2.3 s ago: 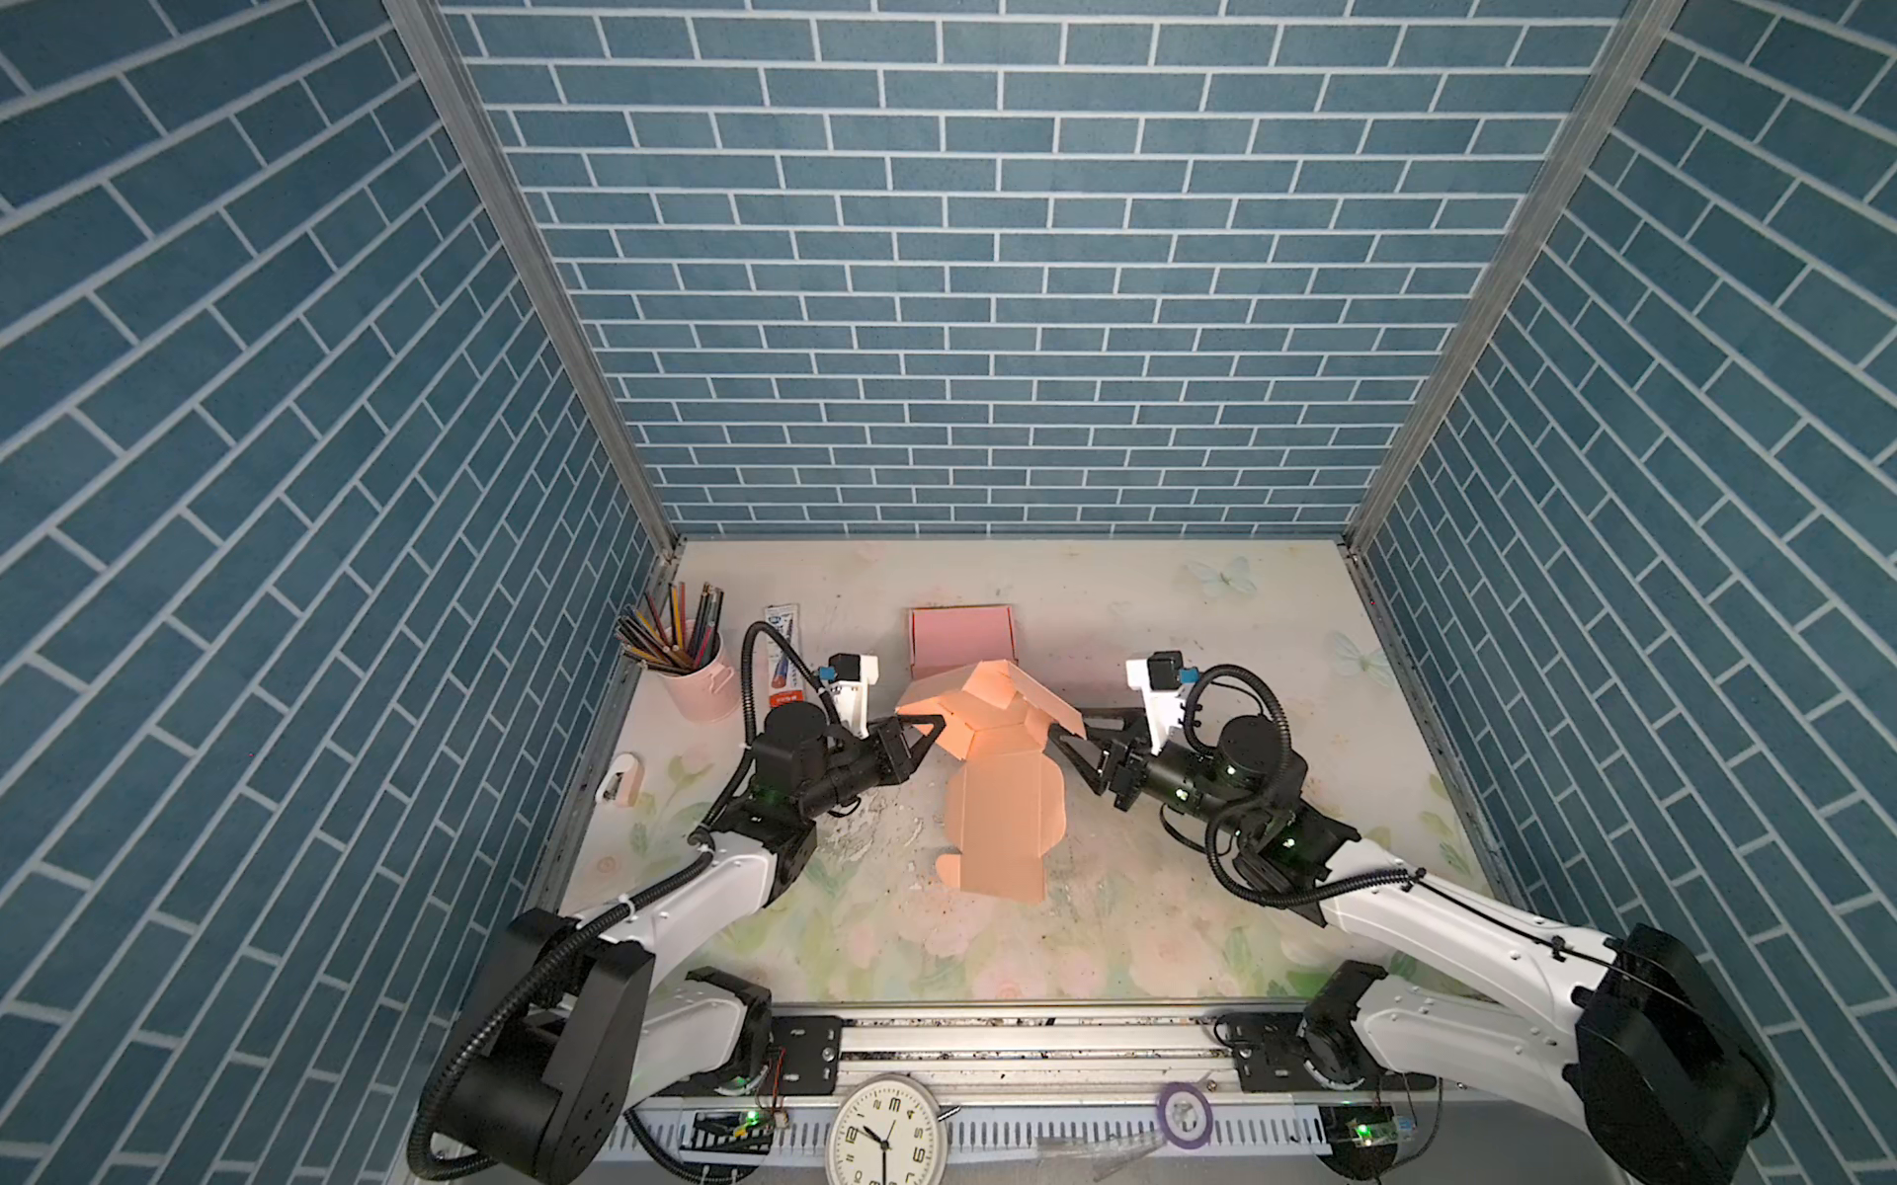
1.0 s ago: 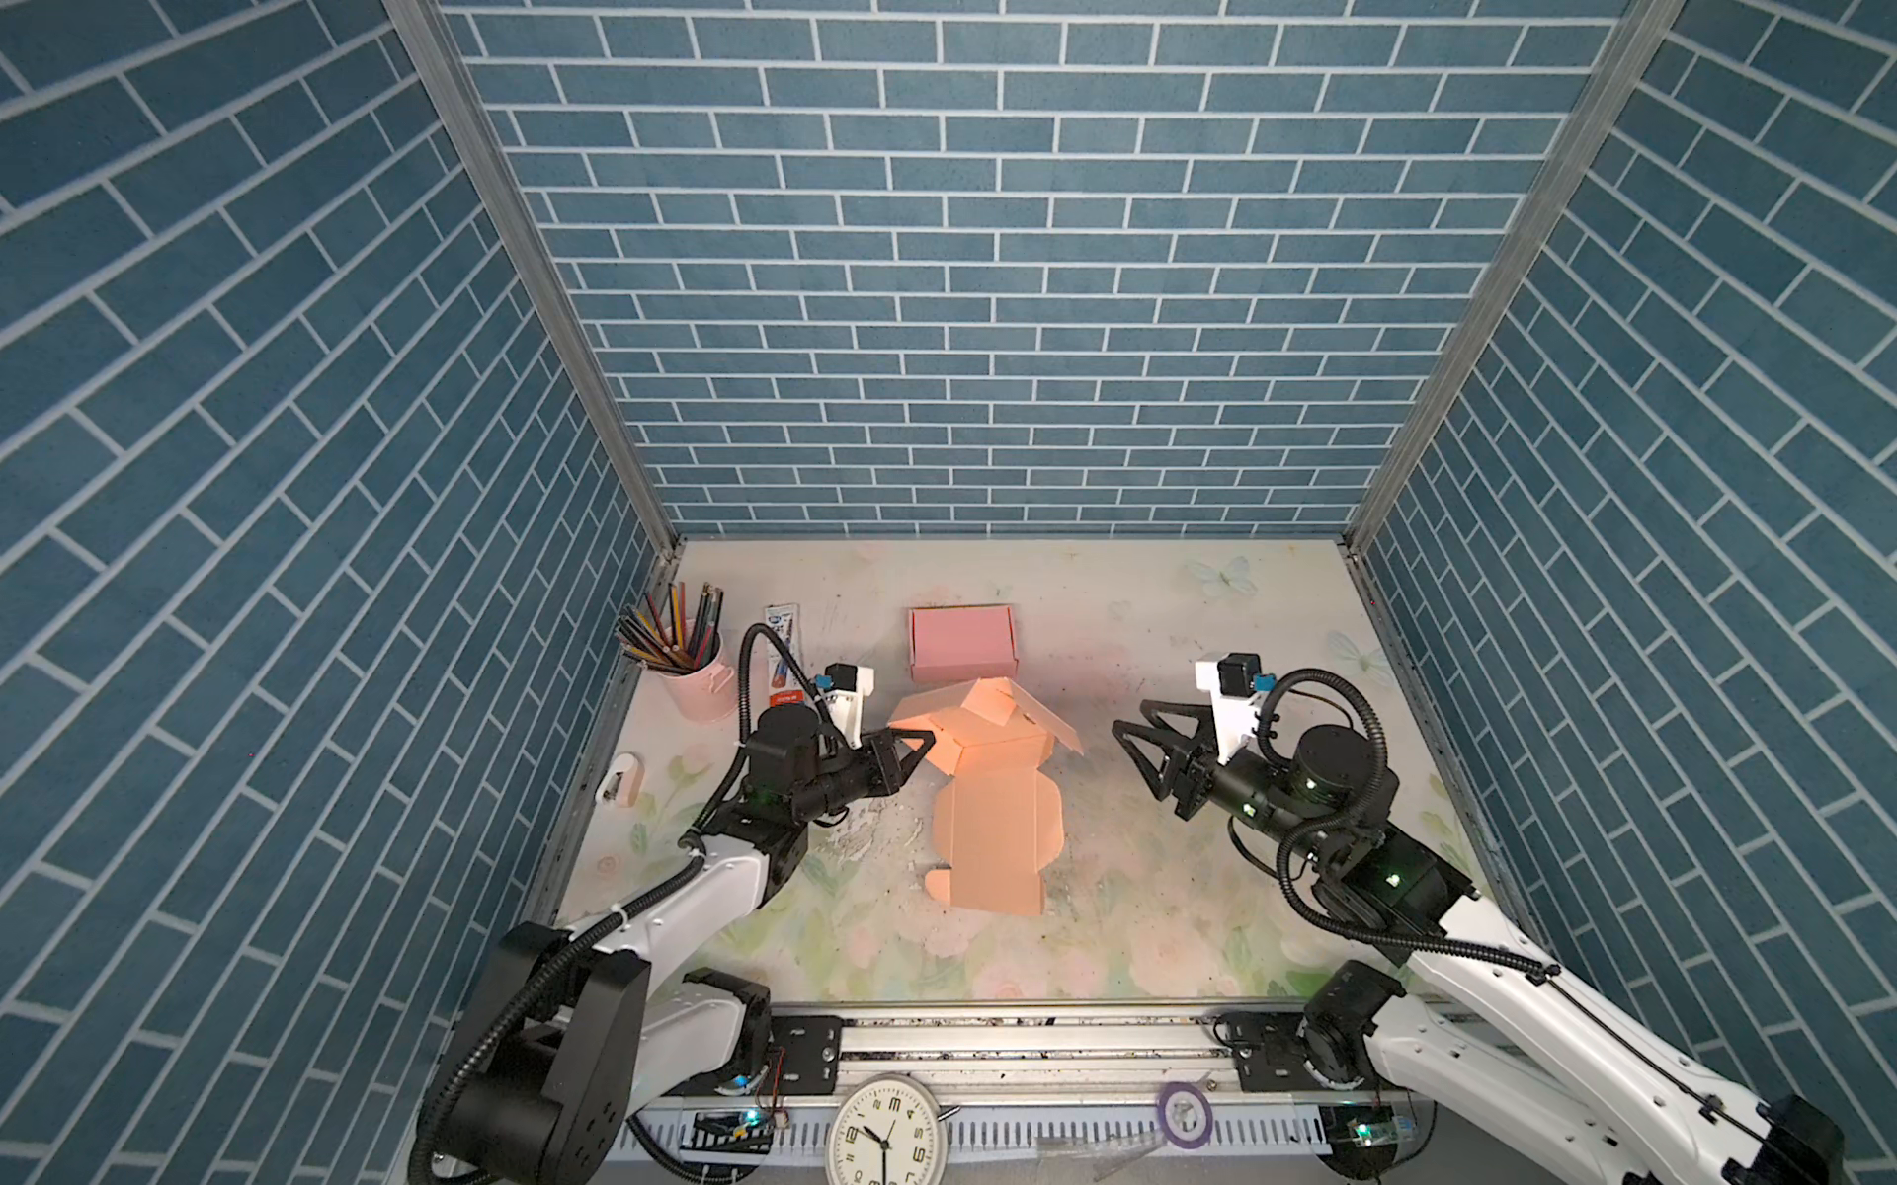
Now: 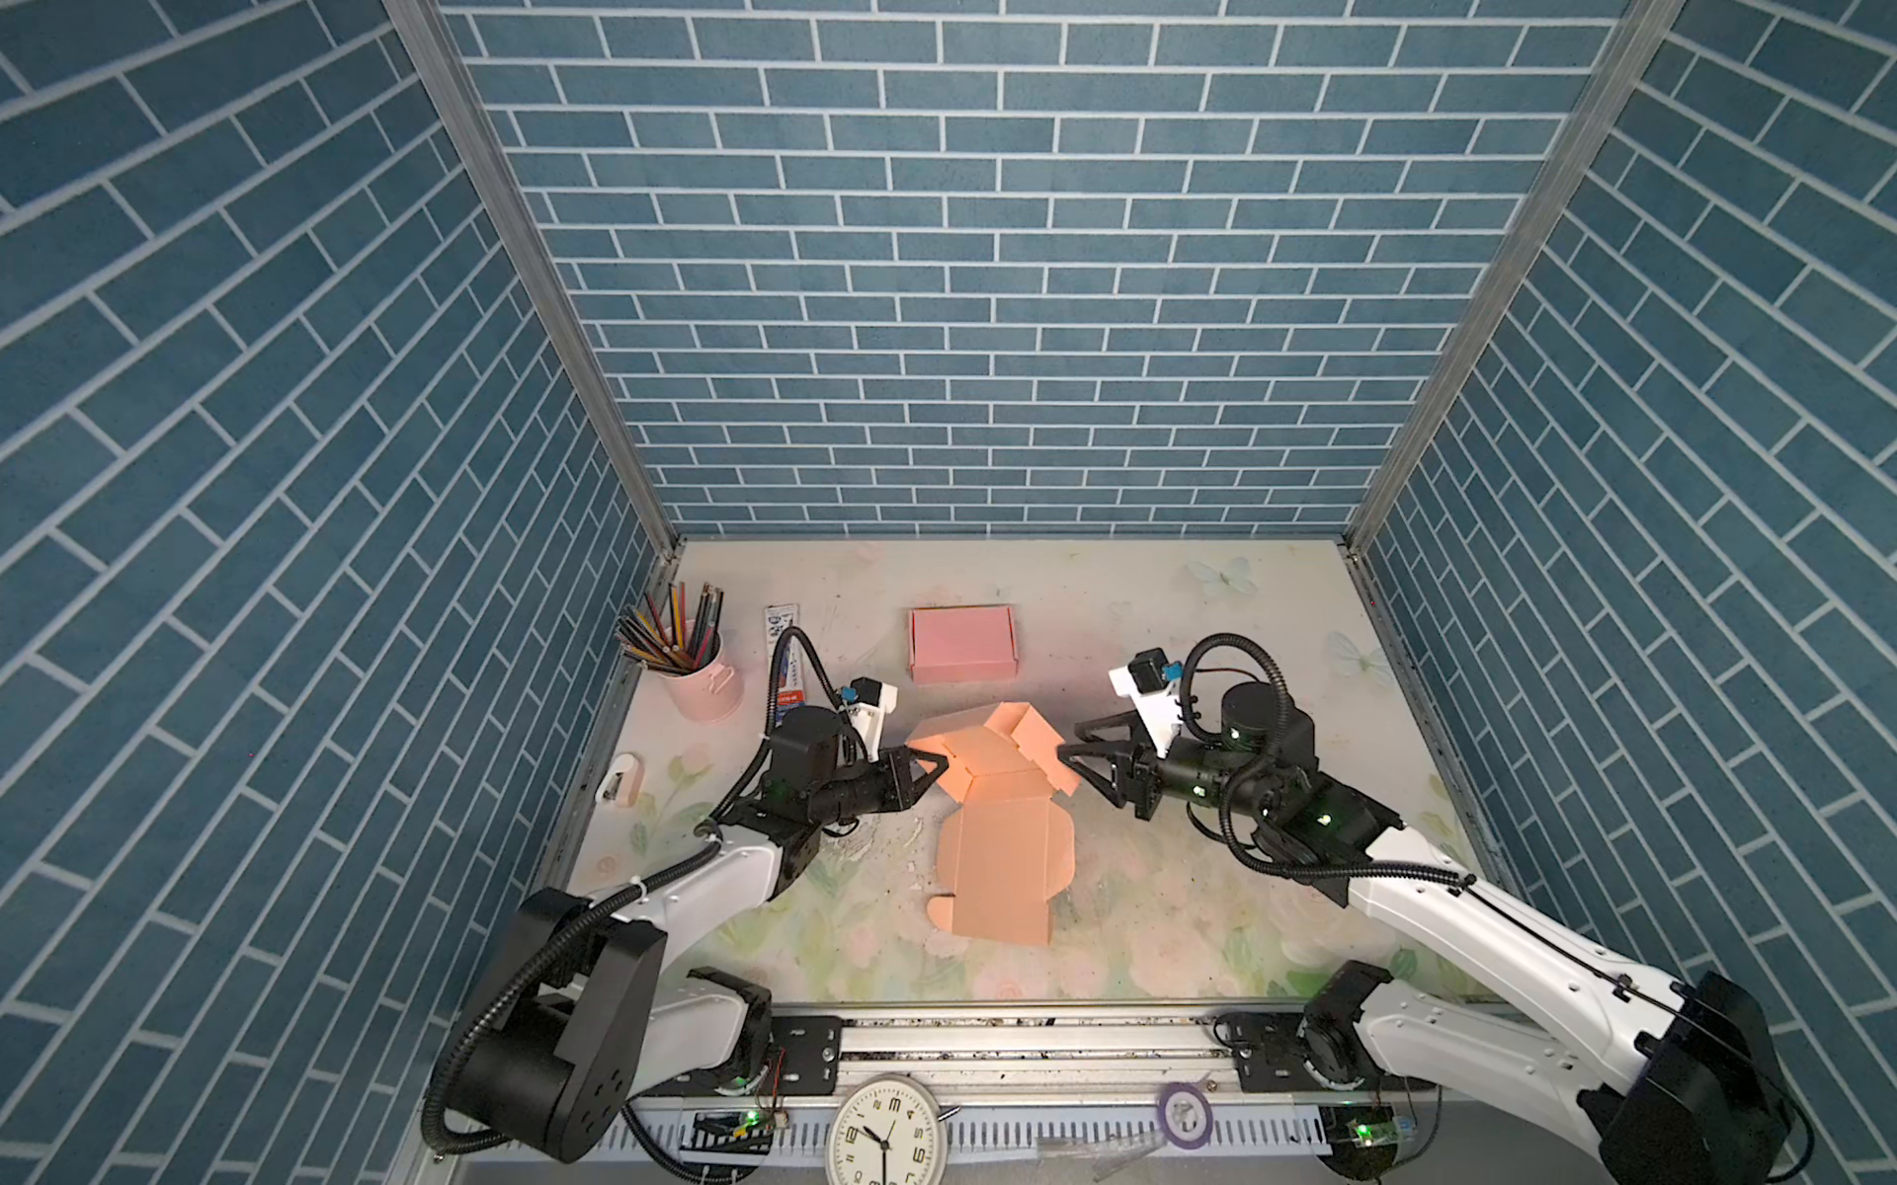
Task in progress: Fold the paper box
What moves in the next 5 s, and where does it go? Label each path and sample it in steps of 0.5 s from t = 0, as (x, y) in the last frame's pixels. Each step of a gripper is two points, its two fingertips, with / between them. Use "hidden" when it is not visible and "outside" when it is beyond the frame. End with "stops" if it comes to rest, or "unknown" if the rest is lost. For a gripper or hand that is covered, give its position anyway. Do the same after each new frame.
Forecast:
robot's right gripper: (1059, 751)/(1075, 731) (1038, 750)/(1050, 735) (1015, 743)/(1032, 729) (1019, 737)/(1037, 724) (1021, 724)/(1032, 715) (1032, 719)/(1037, 716) (1034, 716)/(1036, 713) (1033, 715)/(1036, 712) (1028, 718)/(1036, 711) (1024, 739)/(1056, 716) (1067, 679)/(1106, 664)

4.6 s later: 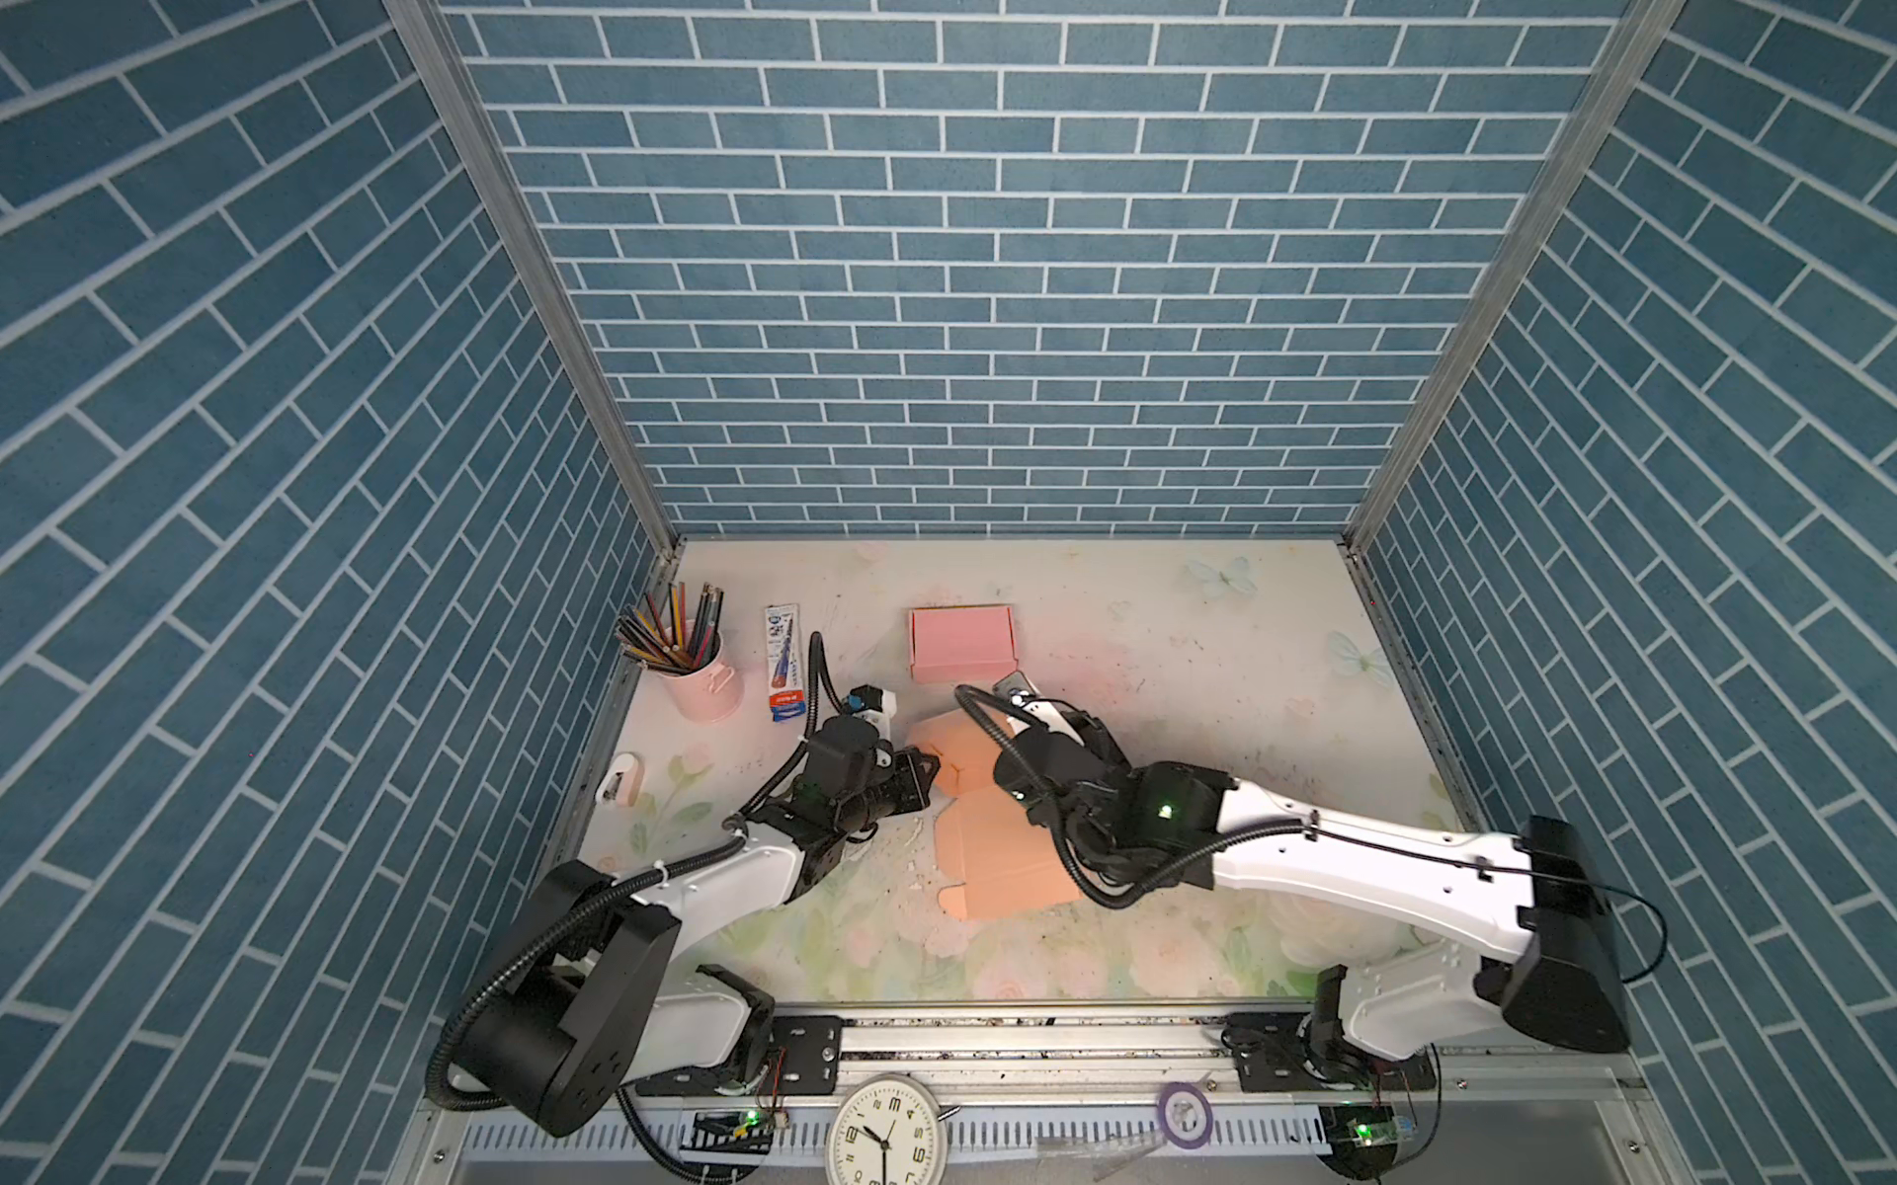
orange paper box: (999, 815) (1023, 838) (1034, 865) (1031, 865) (1029, 865) (1029, 865) (1029, 865) (1026, 865) (1026, 863) (1031, 845) (1037, 827)
robot's left gripper: (934, 764)/(939, 763) (975, 758)/(980, 760) (1001, 781)/(1006, 784) (1003, 781)/(1013, 788) (982, 802)/(998, 809) (975, 802)/(992, 808) (974, 800)/(991, 805) (973, 800)/(990, 805) (970, 800)/(987, 805) (958, 786)/(976, 790) (928, 779)/(961, 784)
robot's right gripper: (1029, 738)/(1063, 715) (1061, 691)/(1098, 676) (1044, 747)/(1074, 735) (1046, 777)/(1075, 764) (1049, 781)/(1081, 764) (1050, 786)/(1075, 772) (1053, 795)/(1075, 782) (1050, 794)/(1071, 780) (1057, 790)/(1080, 775) (1072, 778)/(1093, 766) (1106, 795)/(1126, 786)

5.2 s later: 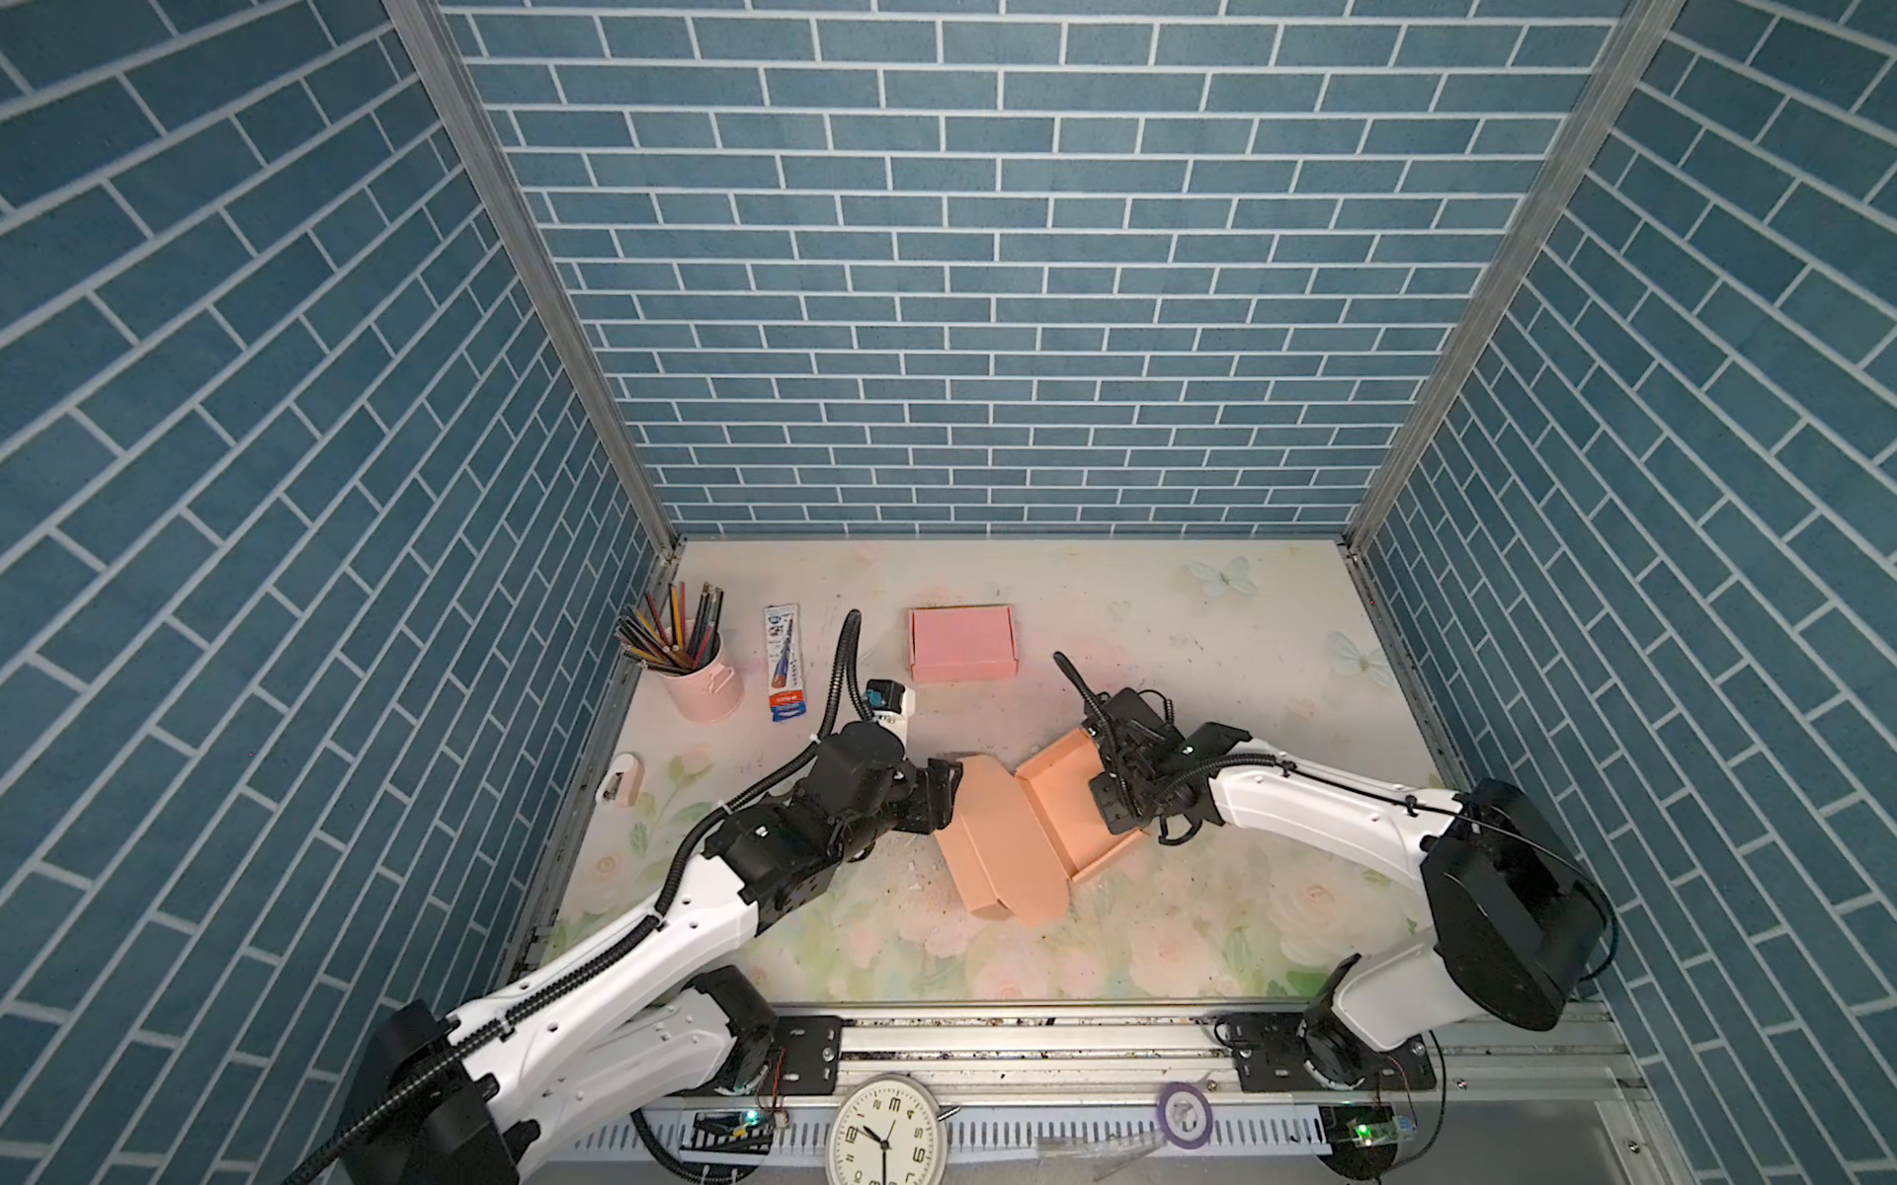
robot's left gripper: (911, 764)/(960, 769) (895, 804)/(950, 803) (930, 823)/(965, 818) (957, 820)/(975, 816) (963, 817)/(969, 815) (965, 813)/(967, 813) (970, 802)/(971, 802) (987, 775)/(989, 775) (1003, 775)/(1004, 776) stops
robot's right gripper: (1108, 799)/(1127, 791) (1104, 804)/(1123, 796) (1105, 807)/(1123, 799) (1103, 806)/(1124, 797) (1101, 800)/(1130, 786) (1115, 795)/(1146, 780) (1107, 778)/(1138, 761) (1075, 775)/(1103, 749) (1078, 750)/(1100, 718) (1073, 744)/(1094, 708) (1052, 767)/(1065, 730)

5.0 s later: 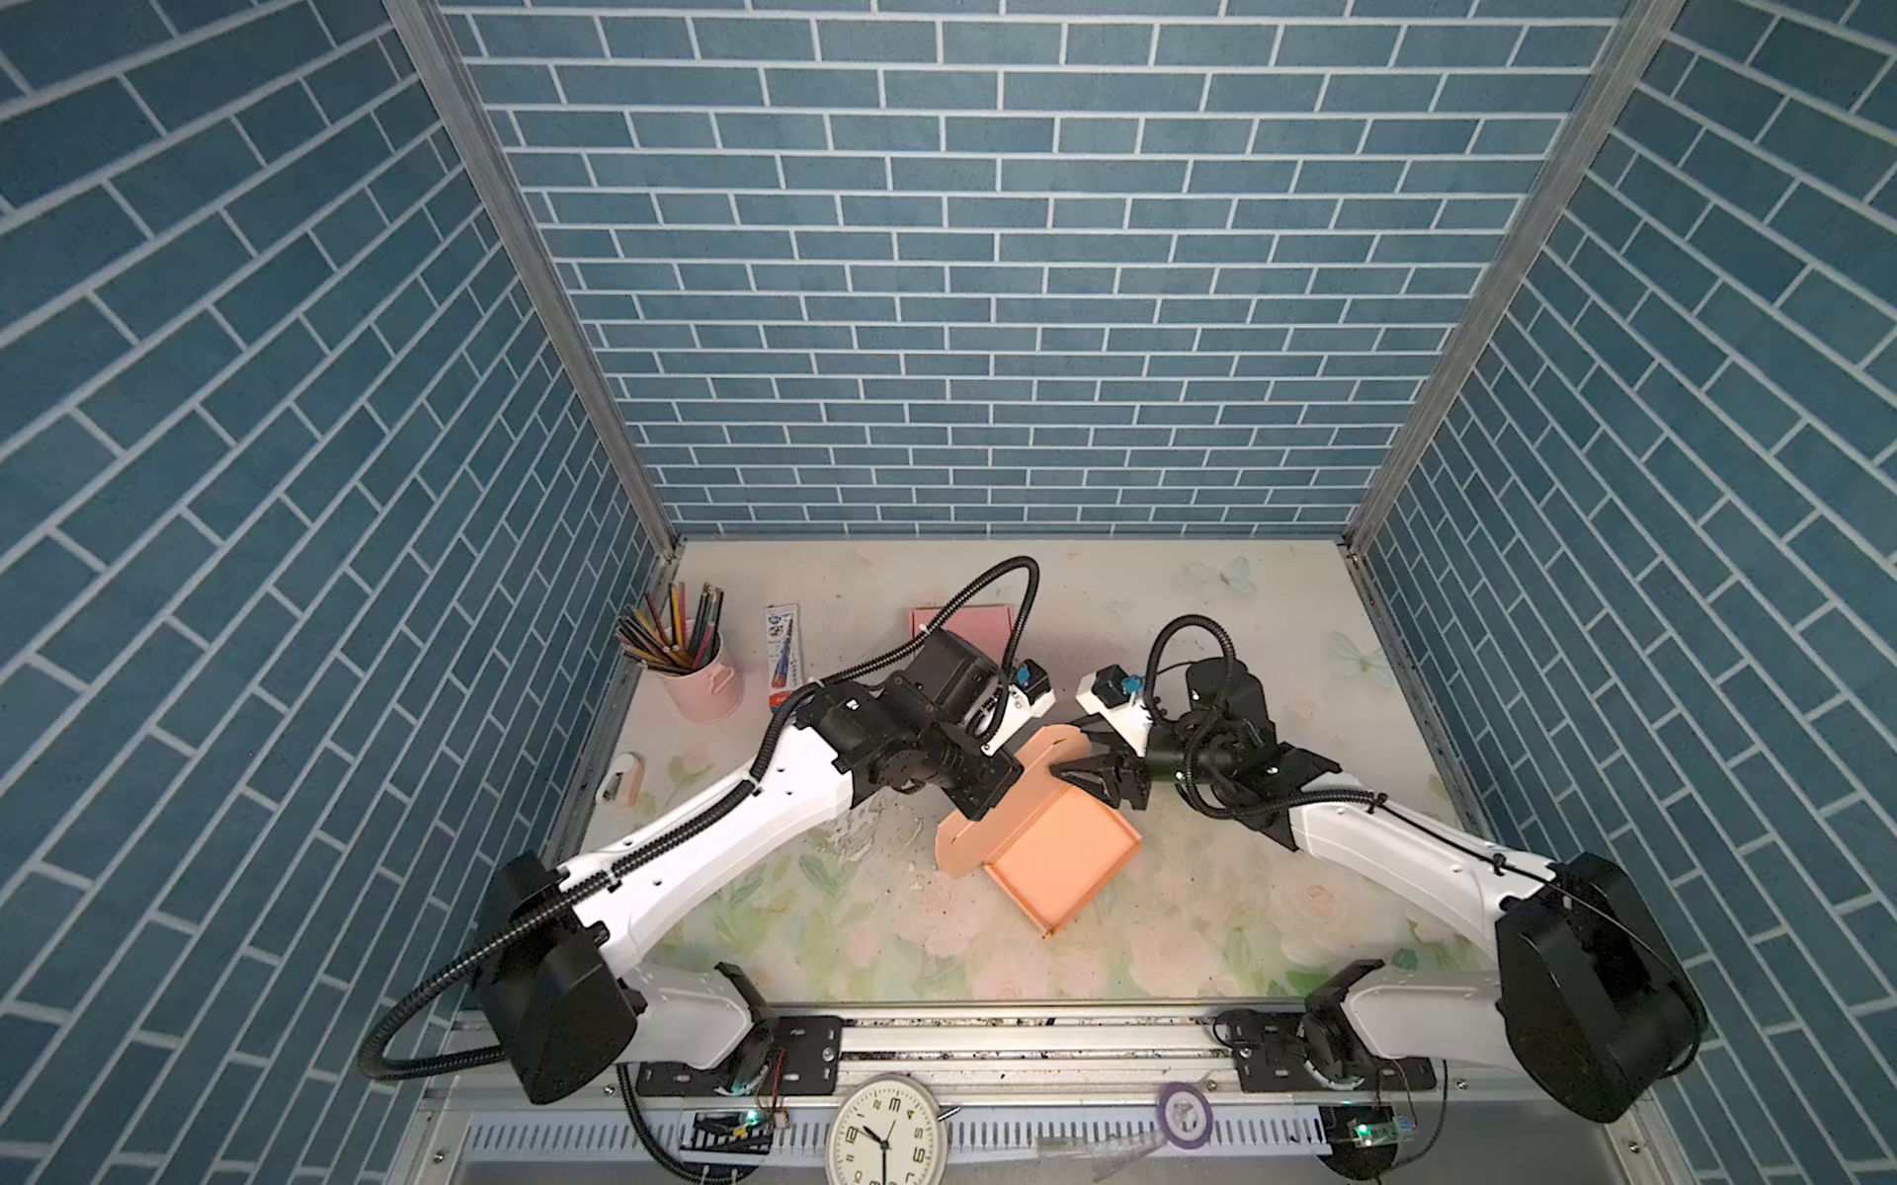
orange paper box: (1040, 832) (1035, 840) (1034, 846) (1039, 850) (1052, 841) (1062, 824) (1063, 820) (1062, 818) (1059, 809) (1055, 788) (1051, 767)
robot's left gripper: (1013, 778)/(1015, 779) (1008, 782)/(1010, 784) (1003, 774)/(1012, 784) (969, 766)/(1009, 797) (962, 769)/(1004, 792) (975, 781)/(1008, 798) (985, 784)/(997, 790) (988, 790)/(989, 790) (988, 790)/(989, 790) (986, 788)/(987, 789) (987, 749)/(988, 749)
robot's right gripper: (1052, 767)/(1065, 730) (1047, 764)/(1051, 750) (1054, 762)/(1056, 758) (1075, 775)/(1075, 772) (1103, 773)/(1104, 771) (1118, 763)/(1119, 761) (1120, 761)/(1121, 760) (1118, 769)/(1123, 764) (1123, 767)/(1129, 762) (1120, 766)/(1121, 765) (1110, 738)/(1113, 736)

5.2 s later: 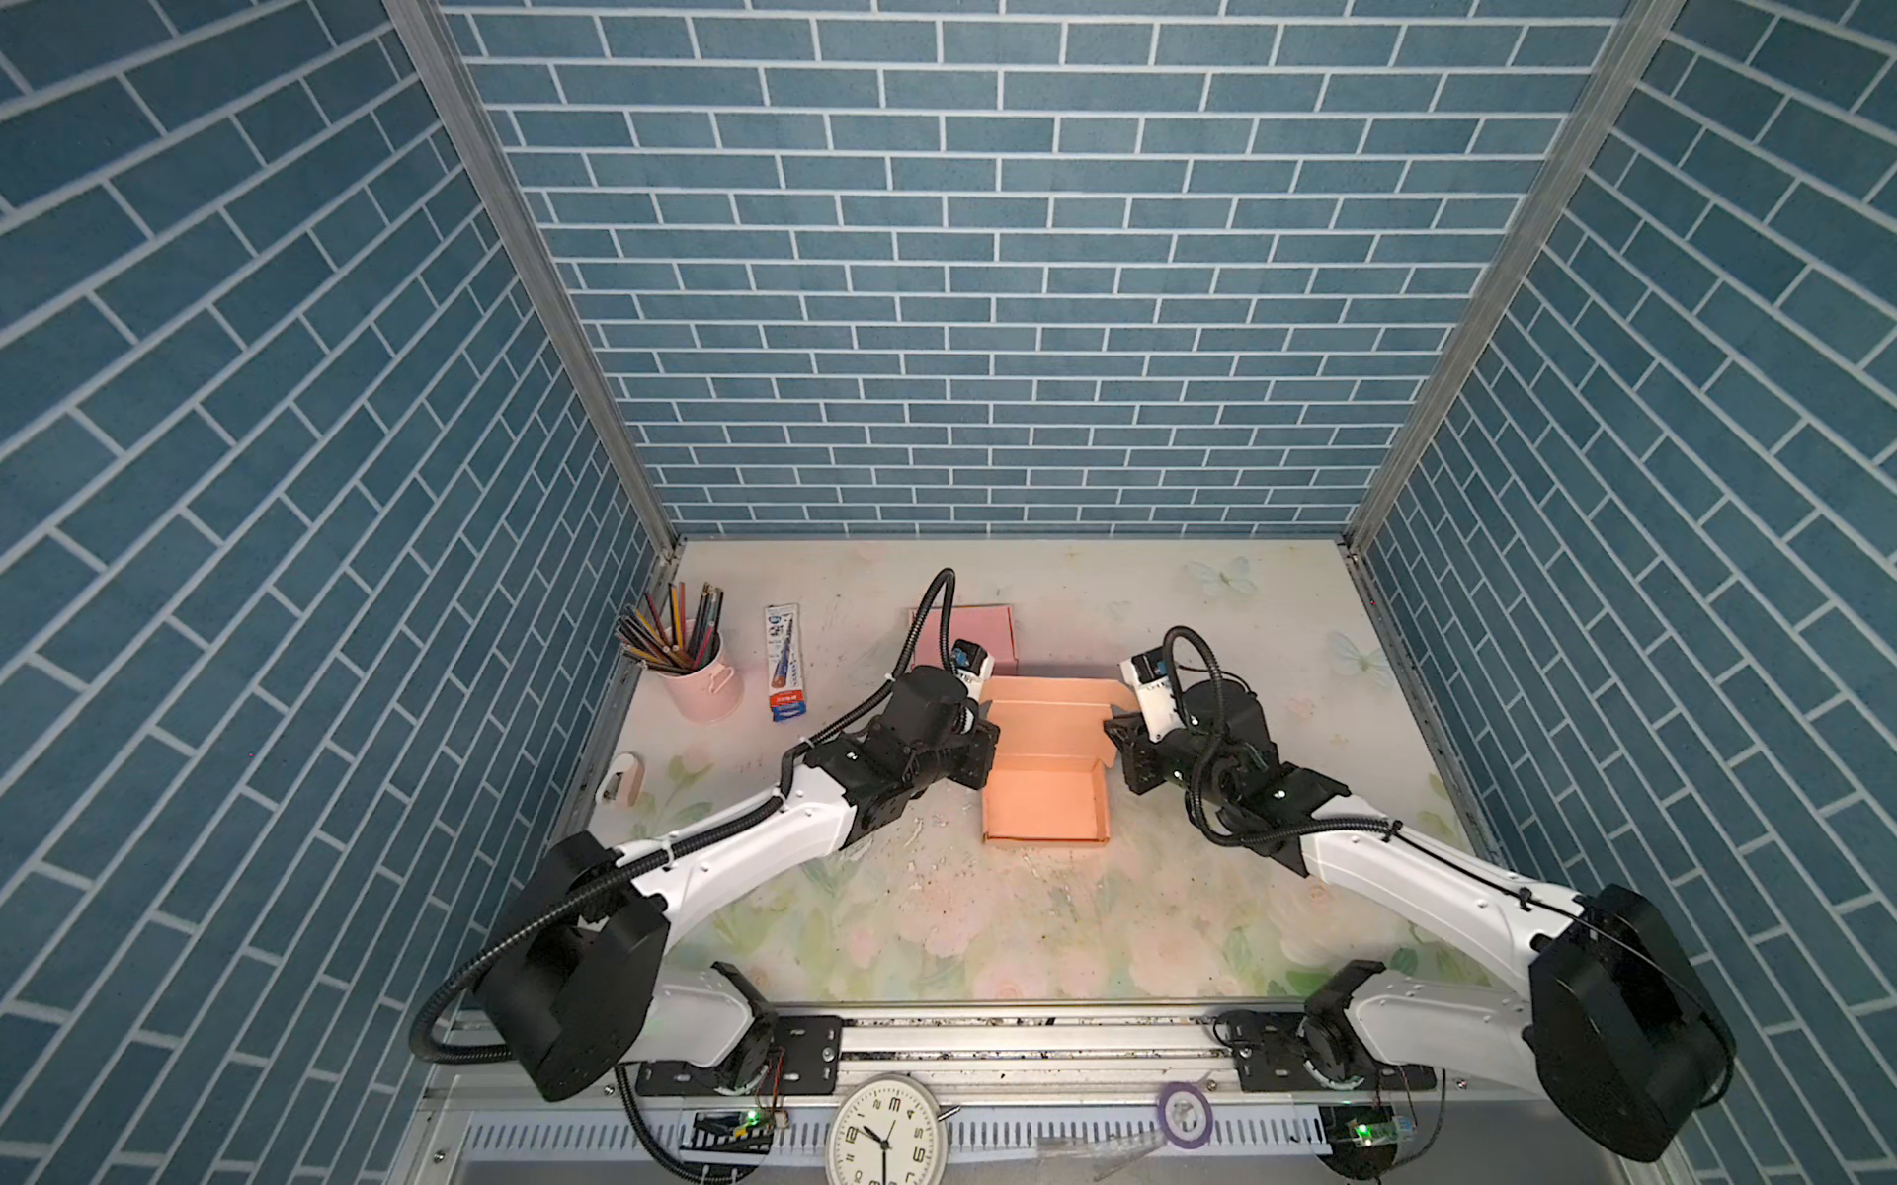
orange paper box: (1049, 758) (1046, 755) (1043, 752) (1043, 763) (1046, 779) (1046, 794) stops
robot's left gripper: (989, 727)/(990, 728) (987, 715)/(988, 715) (985, 727)/(985, 728) (983, 734)/(984, 734) (985, 755)/(986, 755) (984, 782)/(985, 782) (986, 798)/(988, 798) (984, 807)/(992, 810) (966, 811)/(1031, 836) (953, 818)/(1017, 847) (959, 762)/(1024, 780)
robot's right gripper: (1104, 726)/(1111, 723) (1097, 717)/(1106, 713) (1091, 722)/(1101, 719) (1091, 743)/(1100, 739) (1089, 756)/(1098, 753) (1091, 779)/(1100, 775) (1094, 793)/(1104, 788) (1104, 803)/(1122, 794) (1118, 817)/(1139, 807) (1120, 794)/(1142, 783) (1105, 755)/(1132, 740)

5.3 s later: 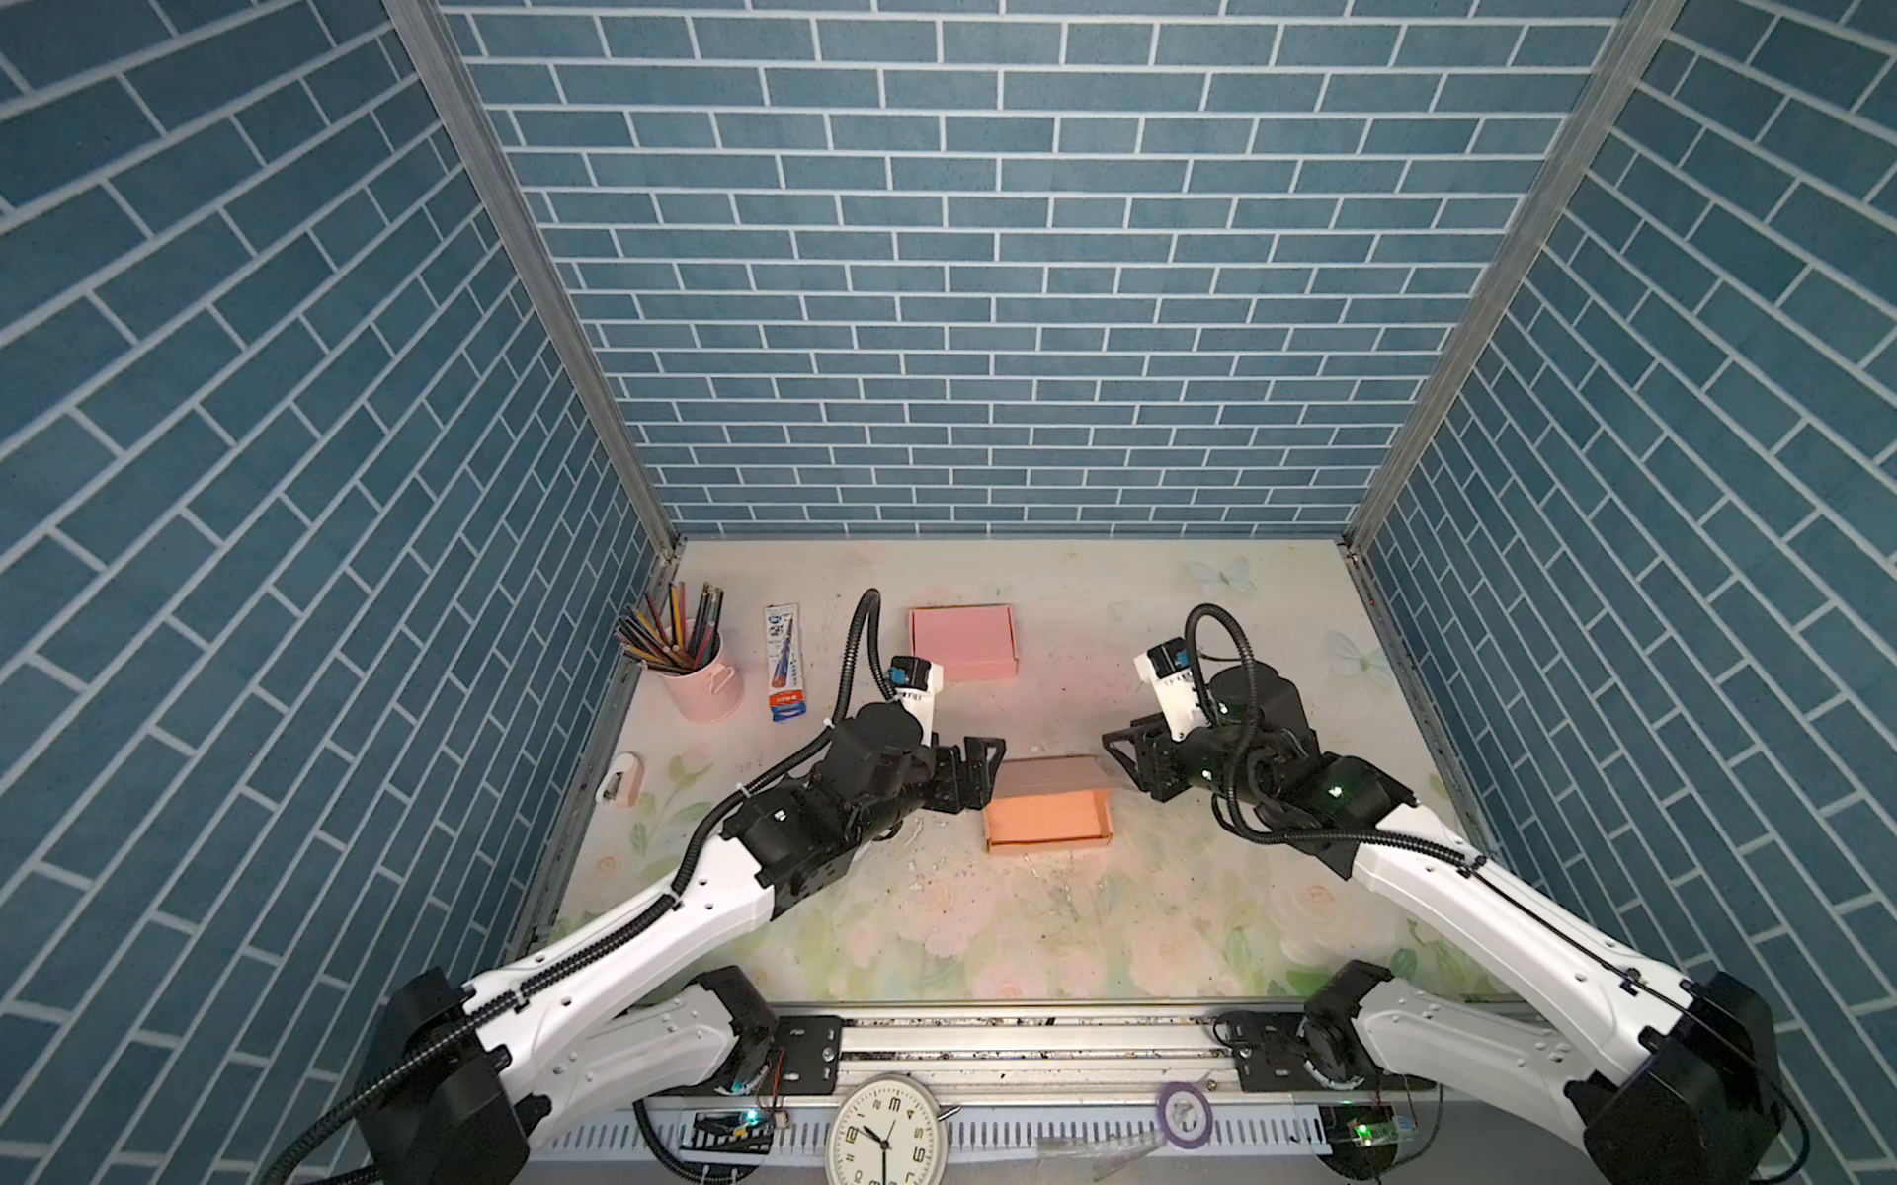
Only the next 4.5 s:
robot's left gripper: (940, 737)/(1002, 745) (947, 738)/(1007, 745) (945, 753)/(1004, 760) (946, 764)/(1004, 770) (951, 779)/(1007, 785) (952, 788)/(1006, 794) (954, 797)/(1006, 803) (960, 805)/(1008, 811) stops
robot's right gripper: (1106, 739)/(1132, 726) (1104, 732)/(1129, 722) (1102, 750)/(1125, 740) (1098, 763)/(1120, 753) (1099, 783)/(1120, 773) (1100, 788)/(1120, 779) (1101, 801)/(1120, 792) (1103, 797)/(1122, 788) (1104, 819)/(1122, 810) (1095, 836)/(1113, 828)

